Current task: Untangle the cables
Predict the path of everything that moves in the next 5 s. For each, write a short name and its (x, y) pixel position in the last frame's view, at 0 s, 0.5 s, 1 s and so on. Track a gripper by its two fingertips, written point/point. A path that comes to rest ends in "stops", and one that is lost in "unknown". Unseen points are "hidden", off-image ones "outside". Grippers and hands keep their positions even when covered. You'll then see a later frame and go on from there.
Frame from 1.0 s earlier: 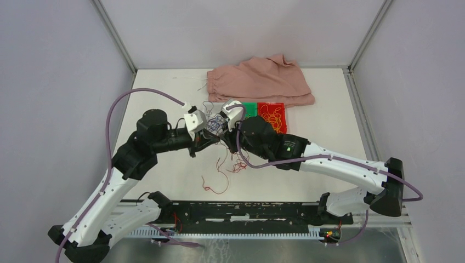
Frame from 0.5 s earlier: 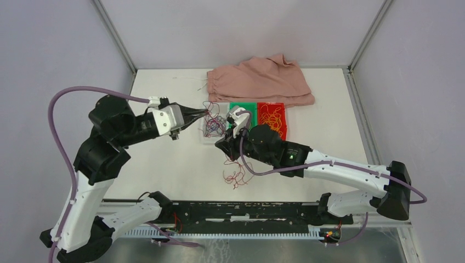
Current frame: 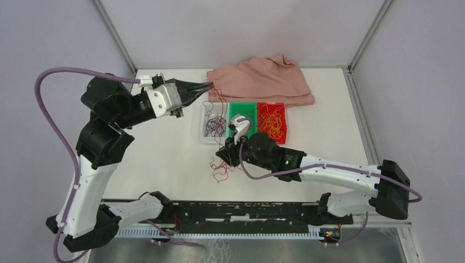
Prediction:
thin red cable: (219, 131) (216, 76) (217, 63) (238, 74) (252, 85) (250, 100) (243, 105) (243, 109) (241, 117) (242, 121) (243, 123)
thin red cable: (223, 169) (230, 174) (243, 180) (246, 175) stops
robot's left gripper: (214, 85)/(214, 85) (209, 38)/(209, 38) (202, 7)/(202, 7) (230, 36)/(230, 36) (253, 52)/(253, 52) (256, 68)/(256, 68) (242, 67)/(242, 67) (241, 75)/(241, 75) (242, 85)/(242, 85) (234, 93)/(234, 93) (239, 101)/(239, 101)
robot's right gripper: (216, 152)/(219, 149) (222, 157)/(224, 155) (228, 170)/(234, 167) (228, 141)/(242, 131) (243, 124)/(259, 118) (251, 126)/(264, 123) (254, 127)/(266, 125) (242, 125)/(249, 124) (242, 122)/(244, 122) (238, 115)/(248, 115) (258, 116)/(269, 117)

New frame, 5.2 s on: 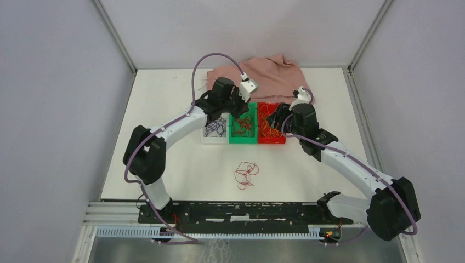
thin red cable: (246, 174) (246, 174) (246, 174) (246, 174) (244, 177) (242, 161) (241, 138) (240, 124) stops
robot's left gripper: (248, 110)/(248, 110) (238, 119)/(238, 119) (240, 120)/(241, 120) (234, 108)/(246, 120) (215, 95)/(229, 109) (169, 82)/(188, 94) (168, 94)/(186, 103) (168, 96)/(186, 106) (164, 95)/(183, 103) (165, 95)/(184, 102) (174, 116)/(191, 120)
robot's right gripper: (267, 118)/(278, 120) (269, 121)/(279, 123) (267, 124)/(277, 125) (248, 150)/(261, 144) (244, 174)/(253, 165) (247, 166)/(247, 166) (248, 109)/(248, 109) (242, 113)/(242, 113) (236, 119)/(243, 115) (238, 100)/(257, 92) (312, 114)/(334, 120)

